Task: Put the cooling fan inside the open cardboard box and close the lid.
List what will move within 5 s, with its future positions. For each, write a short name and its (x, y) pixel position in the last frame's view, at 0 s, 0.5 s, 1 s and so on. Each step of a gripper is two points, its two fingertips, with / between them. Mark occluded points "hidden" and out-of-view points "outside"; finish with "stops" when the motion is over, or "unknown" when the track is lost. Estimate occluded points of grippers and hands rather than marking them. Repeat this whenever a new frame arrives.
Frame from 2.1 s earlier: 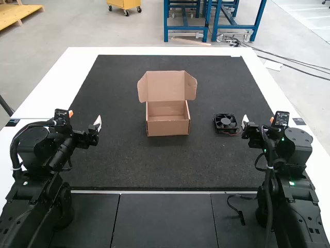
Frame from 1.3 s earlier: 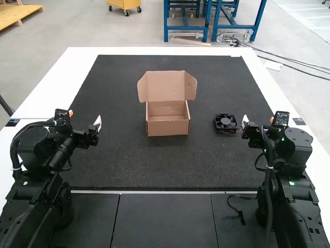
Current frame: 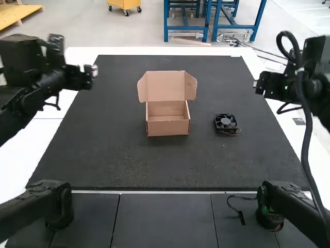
left gripper: (96, 68)/(65, 58) (140, 86)/(110, 72) (144, 97)/(119, 83) (149, 111)/(127, 96) (151, 115)/(129, 98) (148, 108)/(125, 92) (146, 105)/(123, 88) (146, 104)/(123, 87) (147, 103)/(123, 86) stops
right gripper: (255, 83)/(285, 83) (249, 97)/(277, 98) (245, 108)/(271, 110) (246, 114)/(270, 116) (247, 118)/(269, 118) (241, 120)/(262, 121) (233, 118)/(253, 119) (234, 119)/(254, 121) (234, 121)/(254, 123) (233, 122)/(252, 123) (234, 123)/(250, 125)

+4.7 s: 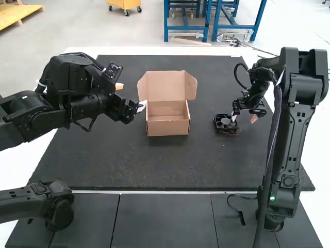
black cooling fan: (226, 124) (227, 124) (229, 115) (232, 107) (227, 101) (210, 99) (194, 99) (180, 100) (173, 100) (170, 102) (169, 104)
left gripper: (147, 101)/(124, 85) (147, 101)/(124, 85) (145, 102)/(121, 87) (142, 104)/(119, 89) (137, 107)/(112, 92) (126, 113)/(101, 98) (123, 115)/(97, 101) (121, 117)/(96, 103) (121, 117)/(95, 103) (119, 117)/(94, 103) (118, 119)/(92, 104)
right gripper: (233, 122)/(252, 123) (235, 124)/(249, 127) (238, 116)/(248, 118) (241, 108)/(247, 109) (236, 102)/(240, 104) (219, 100)/(223, 102) (205, 100)/(208, 102) (190, 101)/(194, 102) (183, 101)/(186, 103) (179, 102)/(183, 104) (178, 104)/(182, 105)

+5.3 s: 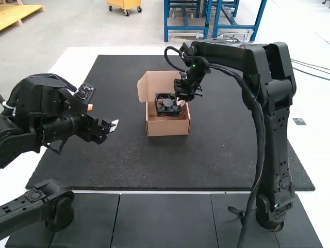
black cooling fan: (168, 105) (169, 105) (169, 108) (169, 114) (168, 115) (167, 121) stops
left gripper: (119, 120)/(93, 105) (119, 120)/(93, 105) (119, 119)/(93, 104) (119, 118)/(93, 104) (119, 116)/(93, 102) (120, 114)/(95, 100) (124, 108)/(98, 94) (127, 97)/(102, 84) (130, 94)/(107, 83) (133, 91)/(112, 81) (132, 87)/(113, 80)
right gripper: (177, 105)/(181, 106) (178, 105)/(181, 106) (178, 108)/(181, 110) (178, 113)/(181, 115) (176, 113)/(181, 115) (171, 106)/(182, 107) (176, 74)/(187, 78) (185, 71)/(195, 73) (192, 77)/(200, 78) (198, 83)/(204, 83) (196, 81)/(201, 81)

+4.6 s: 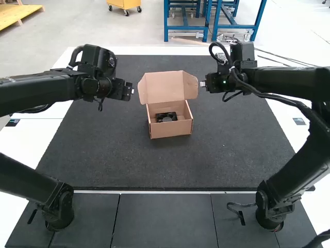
left gripper: (134, 90)/(113, 81) (131, 87)/(113, 79) (131, 84)/(116, 79) (132, 84)/(120, 80) (134, 83)/(126, 80) (137, 82)/(131, 80) (140, 83)/(136, 83) (142, 85)/(139, 85) (144, 86)/(140, 86) (146, 89)/(143, 89) (148, 94)/(145, 94)
right gripper: (200, 84)/(205, 84) (195, 80)/(200, 80) (192, 79)/(195, 79) (189, 82)/(193, 82) (187, 83)/(191, 83) (186, 81)/(190, 81) (189, 81)/(192, 81) (190, 83)/(193, 83) (187, 84)/(190, 84) (185, 87)/(188, 87) (186, 93)/(189, 93)

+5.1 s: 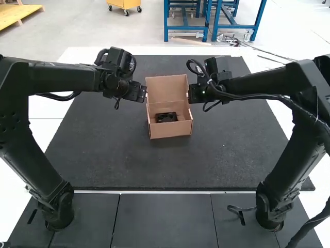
brown cardboard box: (169, 107) (169, 108) (169, 110) (169, 112) (170, 114) (170, 115) (170, 115) (170, 115) (170, 115) (170, 115) (170, 119)
left gripper: (148, 96)/(145, 95) (150, 101)/(147, 101) (149, 102)/(146, 102) (149, 109)/(146, 109) (148, 112)/(144, 111) (147, 114)/(144, 114) (144, 98)/(141, 97) (149, 86)/(146, 85) (162, 85)/(158, 85) (163, 89)/(160, 88) (165, 99)/(161, 98)
right gripper: (186, 95)/(189, 95) (186, 97)/(189, 97) (186, 103)/(189, 103) (185, 109)/(188, 109) (185, 114)/(188, 114) (180, 115)/(183, 115) (180, 107)/(183, 107) (183, 99)/(186, 99) (185, 95)/(189, 95) (189, 85)/(193, 85) (190, 85)/(194, 85)

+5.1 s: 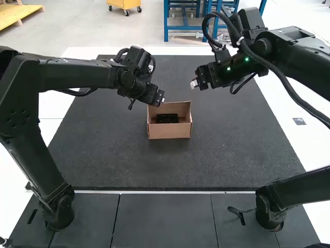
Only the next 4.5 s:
left gripper: (165, 101)/(162, 100) (163, 109)/(160, 109) (163, 115)/(161, 115) (156, 106)/(153, 106) (143, 88)/(139, 87) (130, 73)/(124, 72) (115, 73)/(99, 70) (100, 74)/(72, 70) (90, 74)/(56, 72) (95, 87)/(63, 81)
right gripper: (190, 86)/(194, 86) (190, 87)/(194, 87) (191, 86)/(195, 86) (197, 82)/(200, 82) (205, 76)/(208, 76) (213, 73)/(218, 73) (224, 86)/(230, 87) (233, 99)/(243, 99) (235, 105)/(254, 105) (232, 107)/(257, 107)

